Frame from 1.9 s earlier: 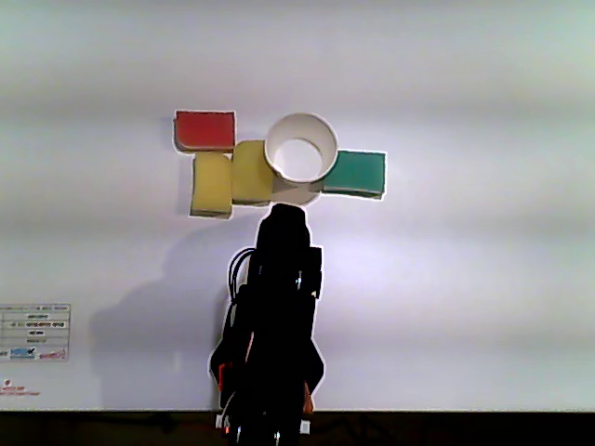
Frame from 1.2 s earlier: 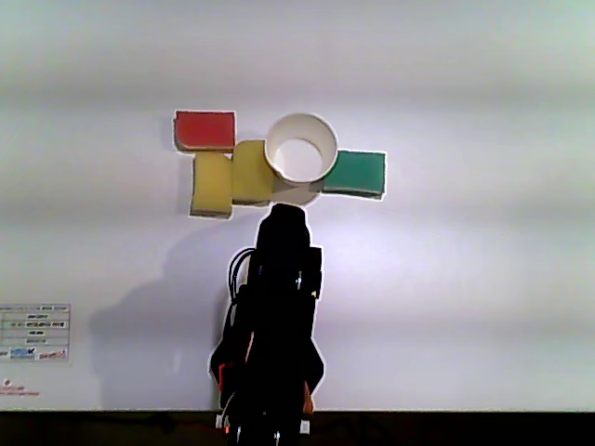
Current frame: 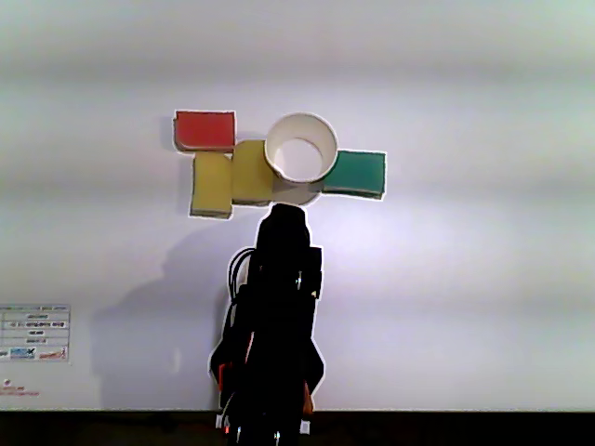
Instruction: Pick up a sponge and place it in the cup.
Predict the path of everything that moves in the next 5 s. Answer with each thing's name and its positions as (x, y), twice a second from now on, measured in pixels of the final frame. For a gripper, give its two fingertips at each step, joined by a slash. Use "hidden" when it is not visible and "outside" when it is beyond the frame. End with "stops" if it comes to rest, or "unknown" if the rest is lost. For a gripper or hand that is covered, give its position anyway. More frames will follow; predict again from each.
red sponge: (205, 131) (205, 131) (205, 131) (205, 131) (205, 131) (205, 131) (205, 131) (204, 130) (204, 126) (204, 120) (205, 116)
white paper cup: (300, 158) (300, 158) (300, 158) (300, 158) (300, 158) (300, 158) (300, 158) (300, 158) (302, 158) (308, 159) (312, 159)
black robot gripper: (278, 247)/(285, 248) (278, 247)/(285, 248) (286, 227)/(293, 229) (263, 178)/(267, 184) (241, 143)/(244, 157) (230, 158)/(238, 196) (229, 163)/(240, 219) (224, 163)/(237, 228) (214, 155)/(228, 217) (212, 152)/(224, 202) (206, 138)/(217, 180)

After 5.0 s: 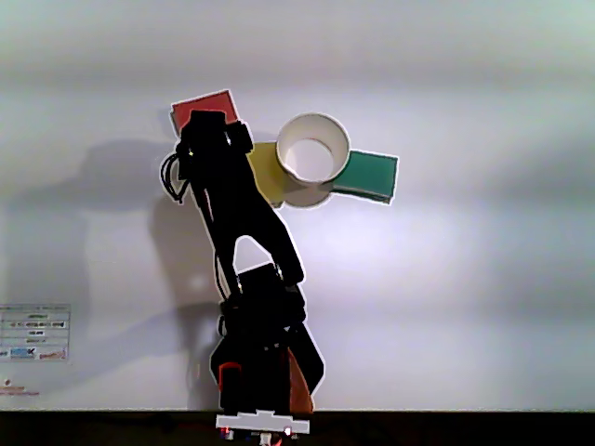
yellow sponge: hidden hidden (298, 123) (312, 132) (323, 143) hidden (311, 160) stops
black robot gripper: (206, 138)/(217, 180) (256, 118)/(259, 160) (291, 110)/(289, 151) (304, 119)/(299, 160) (313, 128)/(306, 171) (310, 122)/(302, 184) (299, 135)/(293, 184) (288, 185)/(289, 212) (280, 236)/(286, 242) (279, 246)/(286, 248) (279, 247)/(286, 248)

